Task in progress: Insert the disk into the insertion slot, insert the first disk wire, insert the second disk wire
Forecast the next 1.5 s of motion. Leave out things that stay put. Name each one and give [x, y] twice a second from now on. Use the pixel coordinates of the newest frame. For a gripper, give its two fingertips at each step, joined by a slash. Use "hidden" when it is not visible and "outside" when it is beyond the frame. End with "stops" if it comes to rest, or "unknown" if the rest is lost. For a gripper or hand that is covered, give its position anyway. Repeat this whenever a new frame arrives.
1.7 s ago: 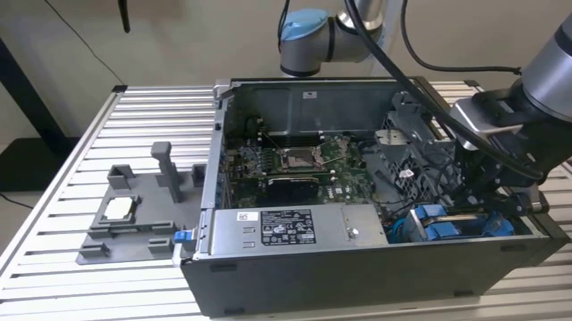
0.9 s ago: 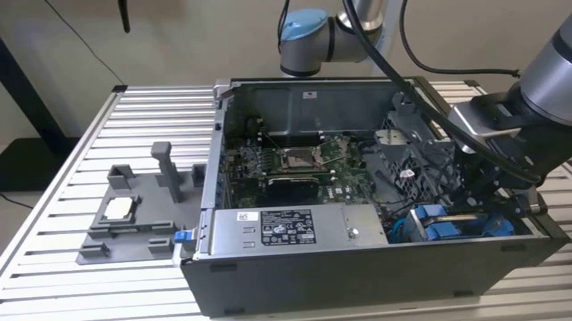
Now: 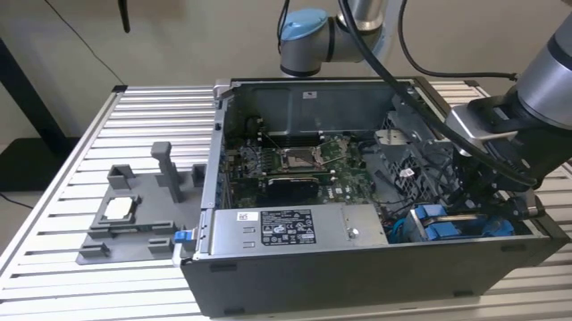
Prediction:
gripper: [456, 204]/[458, 208] [456, 204]/[458, 208] [459, 195]/[464, 204] [466, 185]/[471, 194]

